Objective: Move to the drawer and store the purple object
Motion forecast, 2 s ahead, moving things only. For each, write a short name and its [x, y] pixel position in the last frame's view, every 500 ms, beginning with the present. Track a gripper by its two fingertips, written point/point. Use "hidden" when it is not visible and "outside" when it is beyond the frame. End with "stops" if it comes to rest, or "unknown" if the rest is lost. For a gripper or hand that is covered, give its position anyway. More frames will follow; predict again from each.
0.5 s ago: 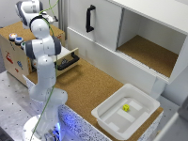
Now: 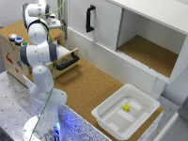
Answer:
small purple block: hidden [52, 46] [53, 53] [53, 55] [53, 55]
gripper: [47, 33]/[44, 34] [54, 41]/[50, 42] [56, 49]/[53, 50] [56, 51]/[53, 52] [59, 41]/[49, 43]

